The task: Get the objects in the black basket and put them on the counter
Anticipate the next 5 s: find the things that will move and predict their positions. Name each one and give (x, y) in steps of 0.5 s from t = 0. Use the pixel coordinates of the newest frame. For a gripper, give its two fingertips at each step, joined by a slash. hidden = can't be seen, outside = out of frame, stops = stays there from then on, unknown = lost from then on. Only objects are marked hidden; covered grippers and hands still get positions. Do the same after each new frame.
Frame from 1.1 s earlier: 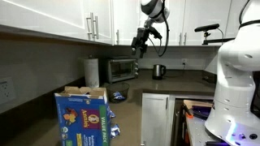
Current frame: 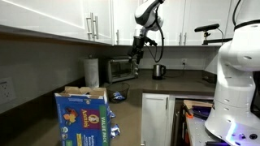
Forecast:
blue snack packet: (119, 97) (119, 97) (119, 97) (119, 97) (119, 97) (118, 97) (117, 96) (116, 97) (120, 91) (122, 82) (118, 79)
black two-finger gripper: (130, 62)/(137, 64) (123, 74)/(130, 73) (119, 84)/(124, 81) (118, 90)/(122, 87) (116, 95)/(120, 92) (116, 98)/(119, 95) (115, 96)/(117, 95) (114, 96)/(116, 95) (118, 91)/(119, 89) (121, 82)/(122, 81) (118, 79)/(119, 78)

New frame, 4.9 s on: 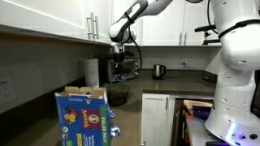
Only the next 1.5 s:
blue snack packet: (119, 78) (116, 81) (114, 90) (122, 117)
black two-finger gripper: (119, 78)/(120, 77) (116, 81)/(117, 80) (113, 90)/(114, 89) (113, 99)/(115, 94)

